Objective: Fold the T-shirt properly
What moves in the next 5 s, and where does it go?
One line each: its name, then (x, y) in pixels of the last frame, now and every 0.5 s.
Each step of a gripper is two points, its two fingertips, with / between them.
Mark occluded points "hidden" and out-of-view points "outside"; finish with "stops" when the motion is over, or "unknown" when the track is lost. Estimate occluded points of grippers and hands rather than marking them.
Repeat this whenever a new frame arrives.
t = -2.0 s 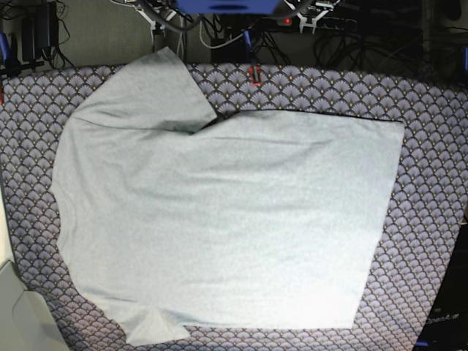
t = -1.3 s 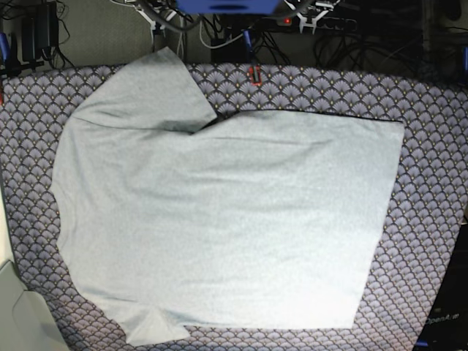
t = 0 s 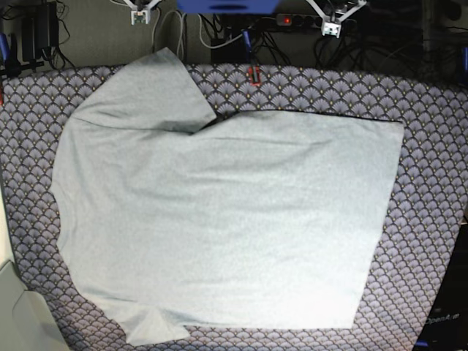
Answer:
robot's left gripper: (318, 11)/(318, 11) (341, 48)/(341, 47) (384, 80)/(367, 83) (386, 87)/(369, 90) (389, 91)/(372, 95) (419, 102)/(402, 107) (415, 117)/(399, 124) (404, 121)/(392, 131) (401, 130)/(389, 140) (383, 136)/(377, 140) (380, 140)/(380, 141)
robot's right gripper: (155, 6)/(154, 6) (125, 41)/(121, 41) (128, 104)/(109, 105) (94, 116)/(79, 112) (109, 97)/(96, 94) (125, 99)/(113, 95) (121, 92)/(119, 92) (119, 90)/(118, 90) (118, 92)/(117, 91) (118, 93)/(117, 93) (102, 108)/(101, 108)

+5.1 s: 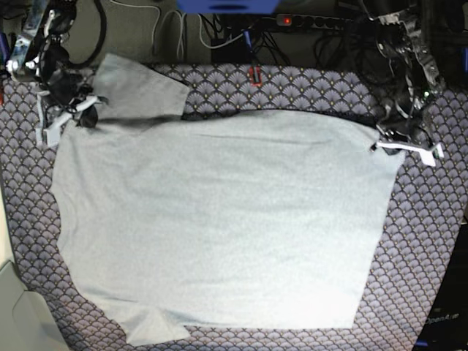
light grey T-shirt: (214, 211) (213, 243) (211, 254) (212, 259) stops
robot's left gripper: (385, 153)/(385, 153) (387, 201)/(386, 201) (371, 247)/(371, 247) (373, 261)/(372, 261) (375, 260)/(374, 261) (381, 252)/(369, 260) (397, 225)/(366, 244) (397, 201)/(365, 219) (389, 207)/(359, 226) (387, 208)/(359, 228) (371, 213)/(370, 213)
robot's right gripper: (95, 123)/(94, 123) (82, 188)/(80, 187) (96, 234)/(95, 234) (102, 250)/(100, 250) (100, 259)/(99, 259) (103, 260)/(95, 260) (92, 251)/(75, 252) (94, 218)/(77, 221) (91, 212)/(73, 215) (79, 217)/(62, 219) (59, 211)/(43, 210)

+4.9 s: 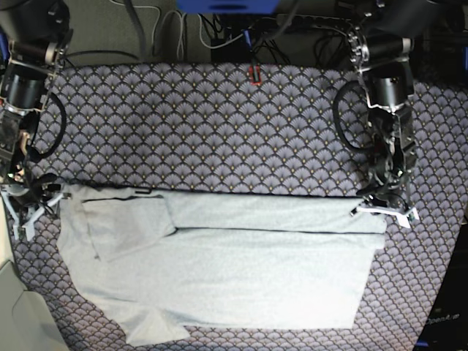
light grey T-shirt: (213, 260) (213, 260) (214, 258) (218, 231) (224, 205) (234, 182) (235, 174) stops
robot's left gripper: (371, 212)/(370, 214) (372, 210)/(371, 210) (375, 204)/(374, 205) (384, 184)/(383, 185) (403, 150)/(402, 150) (412, 120)/(411, 121) (411, 111)/(410, 111) (421, 106)/(402, 112) (460, 115)/(434, 132) (466, 174)/(440, 193) (443, 187)/(418, 208)
robot's right gripper: (58, 216)/(42, 215) (65, 190)/(48, 189) (65, 189)/(62, 189) (66, 170)/(62, 171) (69, 125)/(65, 126) (72, 99)/(68, 100) (65, 97)/(62, 98) (72, 89)/(65, 91) (48, 95)/(32, 98) (56, 192)/(41, 197) (90, 238)/(77, 239)

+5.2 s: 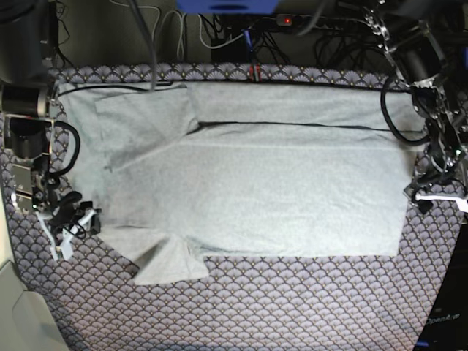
light grey T-shirt: (235, 172) (235, 172) (235, 172) (235, 172) (235, 172) (235, 171) (235, 171) (235, 164) (234, 157) (235, 149) (236, 141)
robot's left gripper: (440, 190)/(416, 212) (439, 199)/(416, 222) (420, 227)/(393, 244) (419, 226)/(393, 243) (408, 222)/(379, 234) (399, 224)/(388, 228) (396, 229)/(395, 229) (404, 223)/(403, 224) (409, 214)/(408, 214) (424, 191)/(424, 192) (426, 193)/(425, 194)
robot's right gripper: (99, 230)/(85, 231) (104, 228)/(91, 228) (98, 224)/(97, 224) (98, 221)/(97, 221) (98, 221)/(97, 221) (99, 221)/(97, 221) (99, 218)/(98, 218) (87, 215)/(85, 216) (74, 203)/(73, 204) (73, 184)/(71, 184) (66, 179)/(65, 179)

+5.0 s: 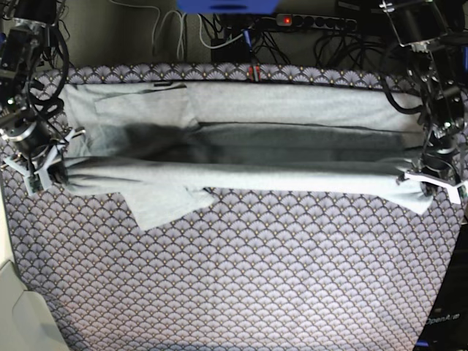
light grey T-shirt: (236, 141) (236, 139) (236, 137) (234, 133) (230, 131) stops
robot's left gripper: (426, 193)/(425, 194) (426, 204)/(425, 205) (422, 189)/(421, 189) (419, 174)/(419, 175) (415, 154)/(414, 154) (414, 146)/(413, 146) (424, 139)/(403, 149) (420, 134)/(403, 143) (418, 136)/(407, 142) (412, 139)/(408, 141) (411, 140)/(408, 142)
robot's right gripper: (66, 179)/(65, 179) (46, 176)/(44, 177) (54, 166)/(52, 167) (59, 152)/(57, 152) (71, 132)/(69, 133) (69, 125)/(67, 126) (75, 117)/(61, 124) (76, 118)/(61, 125) (76, 118)/(61, 125) (63, 133)/(48, 139) (121, 182)/(107, 191)

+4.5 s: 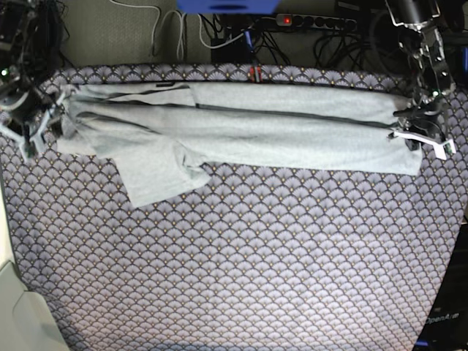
light grey T-shirt: (230, 130) (230, 130) (230, 130) (231, 130) (233, 129) (237, 126) (239, 125) (239, 125) (227, 125) (207, 124) (192, 123)
robot's left gripper: (412, 139)/(408, 141) (411, 140)/(408, 142) (410, 141)/(407, 143) (410, 142)/(407, 143) (410, 142)/(407, 144) (410, 143)/(407, 144) (410, 143)/(407, 145) (407, 147)/(404, 149) (337, 173)/(333, 174) (271, 154)/(267, 153) (219, 152)/(215, 151)
robot's right gripper: (63, 133)/(48, 139) (121, 182)/(107, 191) (136, 190)/(123, 197) (142, 196)/(141, 196) (130, 187)/(128, 188) (103, 134)/(101, 135) (109, 114)/(108, 114) (110, 113)/(108, 114) (113, 105)/(111, 106) (112, 108)/(111, 109) (110, 109)/(109, 110)

